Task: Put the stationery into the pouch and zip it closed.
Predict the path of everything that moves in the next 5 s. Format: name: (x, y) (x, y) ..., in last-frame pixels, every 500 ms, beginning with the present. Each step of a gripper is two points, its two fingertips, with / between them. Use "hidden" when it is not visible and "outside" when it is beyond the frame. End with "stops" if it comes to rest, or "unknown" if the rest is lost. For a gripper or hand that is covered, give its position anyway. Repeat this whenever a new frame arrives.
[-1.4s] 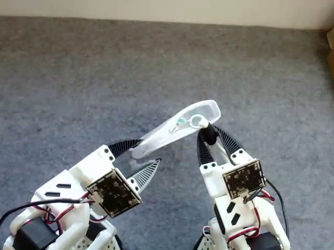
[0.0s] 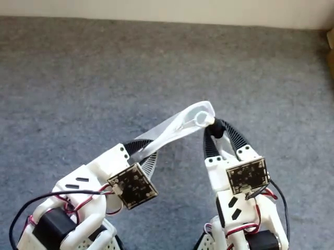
translucent zipper pouch: (173, 129) (170, 135) (168, 139) (170, 139) (166, 138) (158, 131) (131, 115) (103, 99) (107, 114) (111, 128) (120, 144)
left gripper: (154, 141)/(157, 145) (152, 147)/(155, 152) (151, 152)/(154, 158) (152, 152)/(155, 158) (146, 151)/(150, 156) (136, 142)/(141, 147) (120, 121)/(126, 126) (103, 101)/(111, 106) (114, 113)/(126, 122) (124, 125)/(142, 139) (128, 130)/(152, 145)
right gripper: (208, 126)/(220, 119) (219, 125)/(232, 118) (231, 125)/(245, 117) (244, 129)/(262, 122) (245, 141)/(269, 137) (220, 141)/(244, 139) (219, 139)/(245, 136) stops

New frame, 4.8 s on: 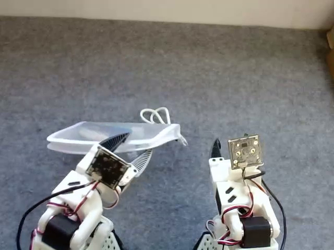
translucent zipper pouch: (113, 137) (129, 153) (134, 168) (132, 182) (130, 194) stops
left gripper: (130, 133)/(152, 149) (125, 125)/(151, 139) (114, 119)/(136, 130) (98, 115)/(110, 120) (86, 116)/(89, 117) (87, 138)/(90, 139) (92, 148)/(95, 149) (98, 155)/(101, 156) (105, 161)/(108, 162) (106, 166)/(110, 167) (106, 166)/(110, 167)
right gripper: (218, 138)/(246, 134) (218, 138)/(246, 134) (218, 138)/(240, 135) (218, 138)/(230, 137) (217, 138)/(222, 138) (216, 138)/(220, 138) (214, 147)/(217, 147) (211, 158)/(214, 157) (208, 169)/(211, 168) (208, 174)/(211, 173) (208, 174)/(211, 173)

